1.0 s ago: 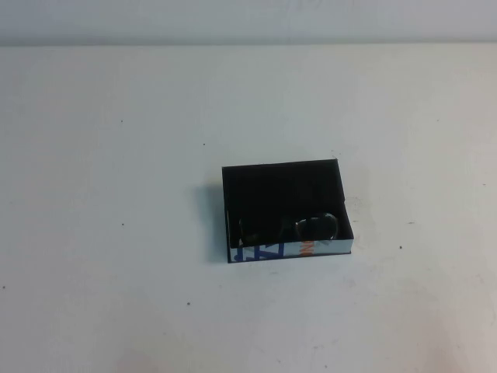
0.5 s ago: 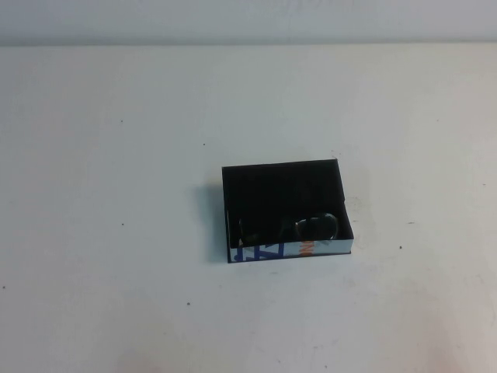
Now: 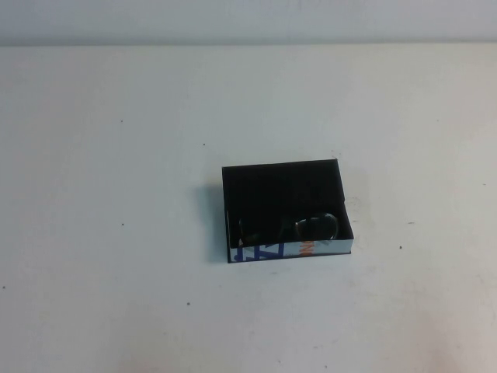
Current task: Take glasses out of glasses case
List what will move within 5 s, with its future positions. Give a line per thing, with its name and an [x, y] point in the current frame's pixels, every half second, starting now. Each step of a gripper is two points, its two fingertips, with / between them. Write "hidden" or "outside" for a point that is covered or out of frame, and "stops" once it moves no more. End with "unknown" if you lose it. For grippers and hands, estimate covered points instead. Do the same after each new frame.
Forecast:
black-framed glasses: [288, 230] [288, 230] [288, 230] [288, 230] [289, 232] [290, 234] [290, 235] [298, 199] [372, 188] [457, 254] [448, 270]
black robot gripper: outside outside outside [397, 194]/[435, 213] [362, 207]/[390, 225] [326, 220]/[345, 237] [297, 231]/[309, 248] [295, 199]/[308, 214] [350, 171]/[367, 191] [432, 208]/[451, 241] [427, 213]/[447, 240]

